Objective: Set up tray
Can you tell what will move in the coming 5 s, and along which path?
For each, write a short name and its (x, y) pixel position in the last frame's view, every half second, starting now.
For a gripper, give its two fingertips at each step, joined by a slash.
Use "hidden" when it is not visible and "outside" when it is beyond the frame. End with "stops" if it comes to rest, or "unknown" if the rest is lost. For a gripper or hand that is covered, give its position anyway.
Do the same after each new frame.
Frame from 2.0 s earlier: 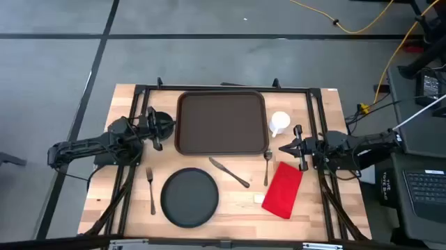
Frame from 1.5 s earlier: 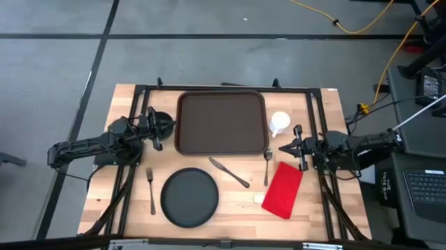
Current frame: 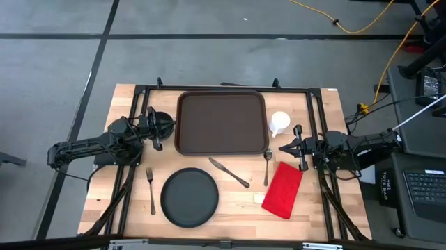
robot's left gripper: (176, 123)/(176, 123) (176, 123)/(176, 123) (176, 123)/(176, 123) (176, 123)/(176, 123) (176, 123)/(176, 123) (176, 123)/(176, 123) (176, 123)/(176, 123) (177, 129)/(177, 129) (181, 128)/(181, 128) (183, 126)/(183, 126) (181, 130)/(181, 131)
robot's right gripper: (279, 149)/(279, 149) (279, 149)/(279, 149) (279, 149)/(279, 149) (279, 149)/(279, 149) (279, 149)/(279, 149) (279, 149)/(279, 149) (279, 149)/(279, 149) (278, 144)/(278, 143) (277, 136)/(277, 136) (275, 133)/(275, 133) (278, 129)/(278, 128)

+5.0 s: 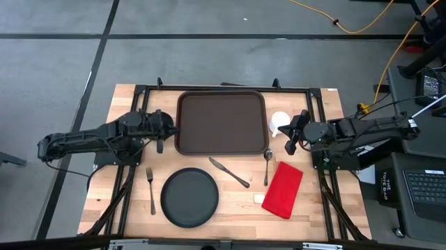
white mug: (279, 123) (279, 123) (279, 123) (279, 123) (279, 123) (279, 123) (279, 123) (279, 123) (279, 123) (279, 120) (283, 112)
robot's left gripper: (181, 130)/(181, 131) (182, 122)/(182, 122) (186, 122)/(186, 123) (188, 119)/(188, 119) stops
robot's right gripper: (278, 129)/(278, 128) (287, 123)/(288, 122) (288, 117)/(289, 116) (290, 112)/(291, 112) (288, 112)/(293, 110) (286, 114)/(291, 112) (285, 116)/(289, 113) (282, 116)/(287, 113) (284, 115)/(285, 115) (287, 116)/(287, 116) (292, 104)/(292, 103)

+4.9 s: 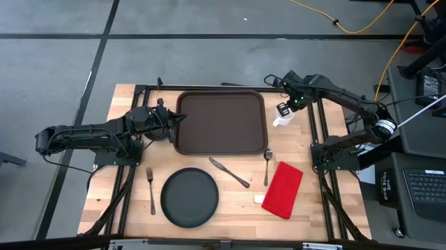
white mug: (284, 115) (276, 102) (267, 95) (255, 97) (244, 98) (237, 99) (234, 99) (233, 98) (233, 98) (227, 100) (220, 102)
robot's left gripper: (187, 115)/(187, 116) (187, 115)/(187, 115) (190, 115)/(190, 116) (203, 115)/(205, 121) (220, 113)/(223, 121) (225, 110)/(228, 118) (224, 107)/(228, 114) (225, 106)/(228, 111) (226, 106)/(226, 108) (225, 106)/(225, 108) (226, 111)/(226, 111)
robot's right gripper: (292, 108)/(292, 107) (286, 89)/(287, 89) (271, 93)/(272, 92) (260, 94)/(260, 93) (249, 96)/(249, 96) (245, 94)/(246, 94) (243, 94)/(243, 93) (242, 93)/(243, 93) (242, 93)/(243, 93) (241, 95)/(243, 93) (240, 88)/(242, 86)

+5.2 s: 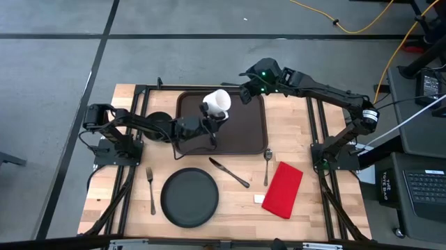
white mug: (217, 103) (217, 110) (212, 109) (199, 103) (202, 104) (209, 106) (213, 108) (209, 105) (205, 103) (205, 101) (209, 101)
robot's left gripper: (228, 118)/(228, 118) (221, 128)/(221, 128) (210, 128)/(210, 128) (199, 121)/(199, 121) (195, 116)/(195, 117) (205, 121)/(204, 121) (210, 123)/(210, 123) (205, 119)/(205, 120) (199, 117)/(199, 117) (199, 114)/(199, 114) (207, 113)/(207, 113)
robot's right gripper: (240, 88)/(242, 86) (245, 93)/(247, 90) (249, 104)/(250, 104) (252, 122)/(252, 122) (251, 117)/(251, 117) (251, 117)/(251, 117) (248, 115)/(249, 115) (247, 115)/(247, 115) (247, 115)/(247, 114) (247, 114)/(247, 114) (249, 112)/(249, 111)

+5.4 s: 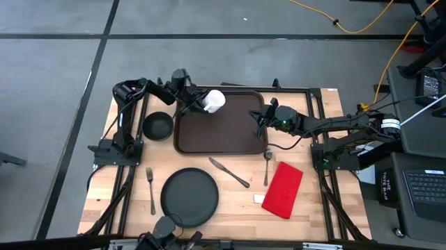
robot's left gripper: (208, 113)/(208, 113) (213, 120)/(213, 120) (213, 118)/(213, 118) (215, 118)/(215, 118) (216, 117)/(215, 118) (217, 114)/(216, 117) (217, 114)/(216, 118) (217, 113)/(216, 118) (217, 111)/(216, 116) (212, 109)/(212, 114) (207, 104)/(208, 110)

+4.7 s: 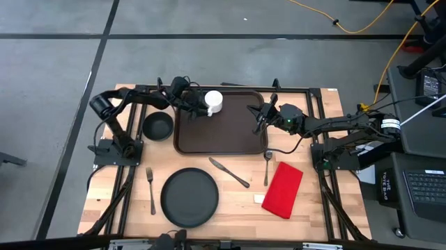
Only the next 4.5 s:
robot's left gripper: (208, 110)/(208, 115) (206, 101)/(208, 107) (205, 103)/(209, 109) (207, 107)/(211, 112) (207, 108)/(212, 113) (207, 109)/(211, 114) (205, 106)/(209, 111) (205, 108)/(206, 109) (203, 107)/(204, 108) (195, 103)/(196, 105)

